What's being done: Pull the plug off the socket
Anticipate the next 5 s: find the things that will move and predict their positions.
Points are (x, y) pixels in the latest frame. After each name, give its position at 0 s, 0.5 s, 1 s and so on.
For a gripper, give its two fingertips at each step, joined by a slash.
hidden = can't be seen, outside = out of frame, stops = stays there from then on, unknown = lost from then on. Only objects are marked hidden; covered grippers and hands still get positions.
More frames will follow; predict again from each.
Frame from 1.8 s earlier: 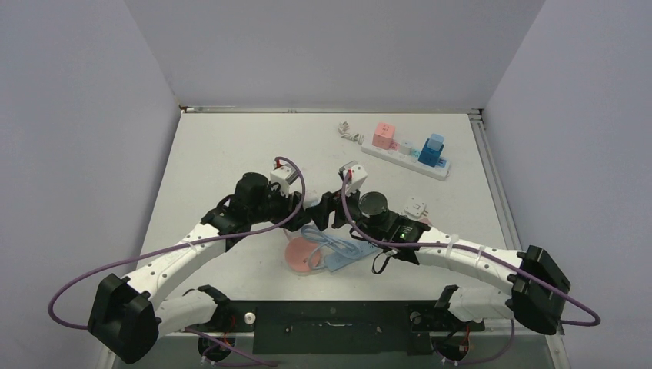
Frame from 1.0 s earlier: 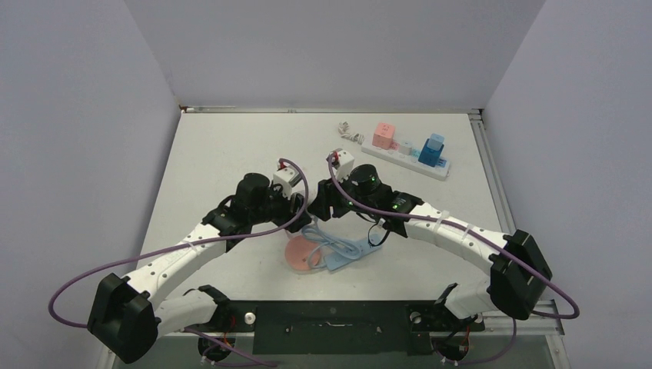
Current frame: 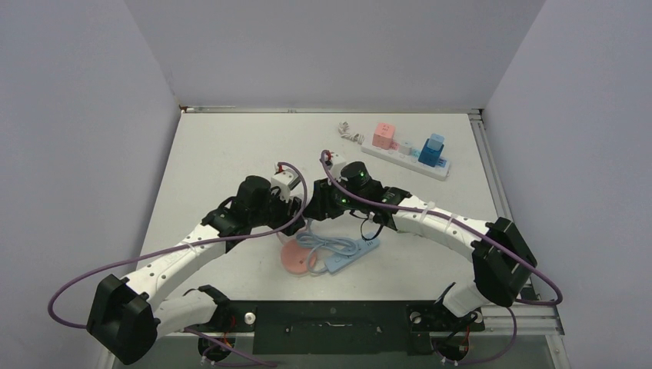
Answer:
robot's left gripper: (290, 214)/(304, 221) (288, 215)/(302, 223) (298, 214)/(310, 222) (295, 216)/(308, 223) (302, 212)/(313, 220) (300, 216)/(312, 223) (305, 211)/(316, 219) (293, 209)/(306, 215) (299, 211)/(311, 219) stops
robot's right gripper: (305, 213)/(314, 210) (302, 215)/(311, 211) (314, 214)/(321, 209) (308, 216)/(318, 211) (318, 211)/(325, 207) (314, 216)/(323, 212) (322, 209)/(330, 206) (326, 223)/(328, 222) (317, 216)/(333, 210) (315, 219)/(328, 214) (315, 219)/(322, 216)

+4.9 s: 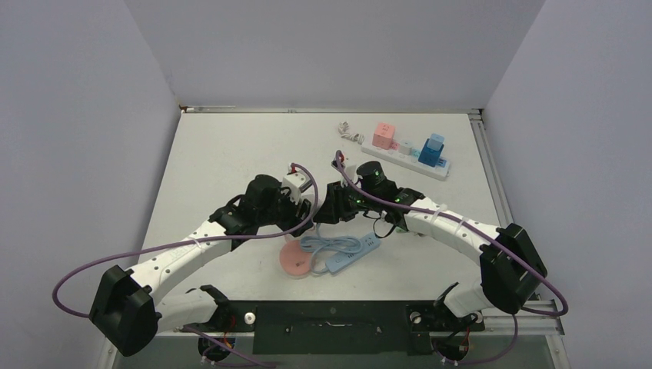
white cube socket: (309, 209) (309, 208) (313, 204) (304, 201) (303, 194) (302, 190) (303, 191) (304, 192) stops
light blue plug: (317, 216) hidden (322, 215) (333, 210) (341, 201) (341, 194) hidden hidden hidden hidden hidden
light blue power strip: (352, 253) (352, 253) (353, 252) (354, 250) (362, 244) (367, 241) hidden hidden hidden hidden hidden
round pink power socket: (296, 258) (296, 258) (298, 259) (295, 254) (296, 254) (298, 255) (301, 257) (304, 259) (307, 261) (310, 262) (313, 264)
robot's left gripper: (300, 213)/(312, 223) (296, 215)/(309, 224) (301, 211)/(313, 220) (291, 206)/(304, 213) (292, 204)/(304, 206) (296, 203)/(305, 202) (297, 204)/(305, 201) (298, 204)/(306, 201) (297, 203)/(308, 200) (294, 196)/(308, 198) (298, 203)/(314, 207)
robot's right gripper: (315, 219)/(322, 216) (312, 220)/(320, 216) (319, 215)/(327, 211) (329, 213)/(337, 210) (373, 200)/(384, 201) (367, 204)/(393, 202) (312, 225)/(335, 209) (309, 223)/(330, 210) (316, 215)/(319, 213) (338, 217)/(341, 214) (350, 224)/(363, 218)

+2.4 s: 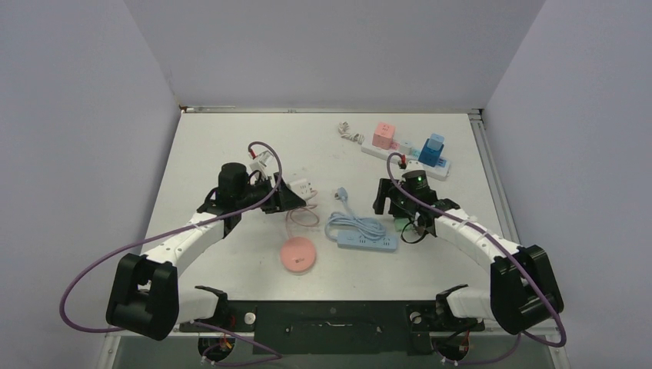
white cube socket: (302, 190) (303, 191) (304, 192) (305, 193) (306, 194) (307, 196) (308, 197) (310, 198) stops
round pink power socket: (297, 255) (300, 257) (303, 259) (306, 260) (309, 262) (312, 264) (315, 266) (318, 268) (321, 270) (324, 271) (327, 273)
robot's left gripper: (296, 203)/(305, 202) (296, 204)/(305, 201) (297, 203)/(306, 201) (298, 203)/(306, 201) (293, 198)/(308, 198) (295, 199)/(310, 202) (297, 206)/(315, 211) (295, 206)/(313, 210) (294, 206)/(313, 210) (294, 205)/(312, 209) (302, 206)/(319, 214)
robot's right gripper: (374, 206)/(398, 207) (320, 221)/(343, 206) (309, 223)/(332, 208) (315, 213)/(318, 211) (329, 218)/(332, 215) (351, 219)/(355, 217) (356, 208)/(378, 206) (342, 225)/(366, 227) (339, 226)/(360, 229) (344, 226)/(356, 228) (336, 219)/(348, 215)

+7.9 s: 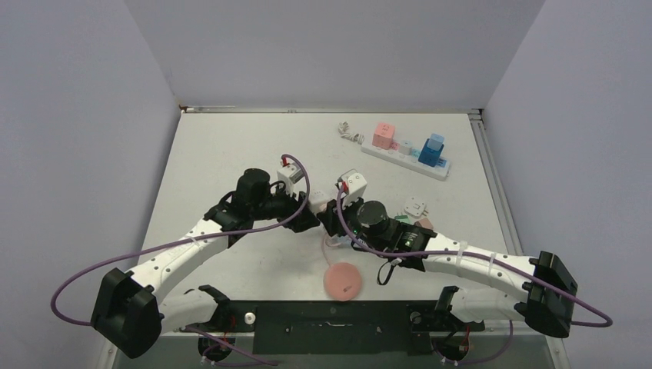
robot's left gripper: (309, 213)/(319, 221) (309, 214)/(319, 221) (307, 215)/(307, 215) (307, 207)/(321, 220) (312, 216)/(324, 232) (315, 229)/(324, 240) (317, 230)/(324, 239) (314, 229)/(322, 238) (314, 221)/(324, 230) (311, 219)/(321, 228) (309, 218)/(318, 225)
robot's right gripper: (319, 213)/(329, 207) (317, 215)/(328, 208) (317, 216)/(329, 211) (327, 217)/(336, 210) (330, 226)/(338, 215) (325, 235)/(331, 222) (325, 234)/(330, 222) (323, 234)/(329, 222) (326, 223)/(333, 213) (319, 227)/(338, 202) (331, 218)/(353, 204)

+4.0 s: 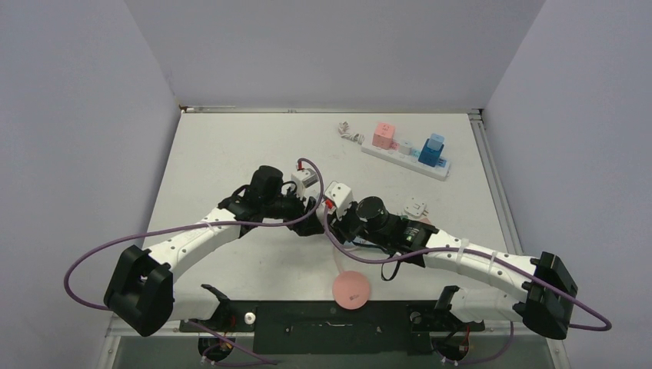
robot's right gripper: (326, 223)/(333, 213) (319, 227)/(337, 203) (331, 218)/(354, 203) (322, 221)/(339, 209) (317, 222)/(332, 210) (319, 220)/(333, 209) (318, 219)/(331, 209) (317, 217)/(327, 210) (316, 222)/(326, 214) (322, 215)/(333, 209) (318, 222)/(329, 215)

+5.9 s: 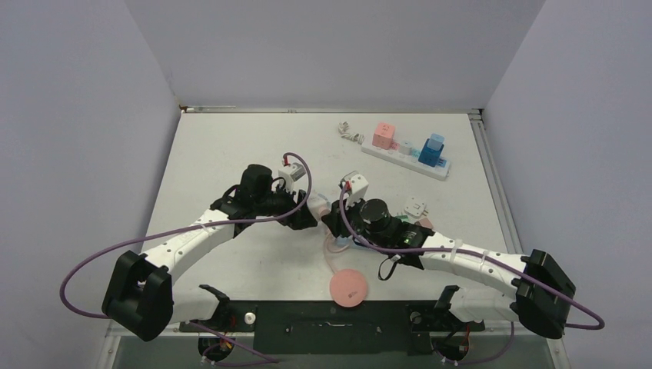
white cube socket: (316, 205) (313, 204) (314, 208) (315, 213) (313, 212) (311, 211) (313, 212) (315, 213) (315, 214) stops
pink plug: (322, 213) (319, 211) hidden hidden hidden hidden hidden (320, 224) (319, 226) stops
robot's left gripper: (306, 215)/(316, 222) (302, 213)/(313, 220) (301, 218)/(313, 228) (303, 221)/(314, 232) (302, 220)/(313, 231) (296, 222)/(308, 231) (298, 224)/(309, 233) (300, 224)/(311, 233) (299, 229)/(310, 237) (302, 223)/(313, 233) (295, 233)/(307, 241)
robot's right gripper: (322, 218)/(330, 213) (324, 209)/(346, 199) (323, 219)/(340, 209) (318, 227)/(332, 220) (316, 224)/(324, 221) (310, 226)/(319, 222) (313, 226)/(321, 222) (314, 228)/(322, 224) (312, 231)/(322, 227) (316, 228)/(324, 224) (308, 236)/(319, 231)

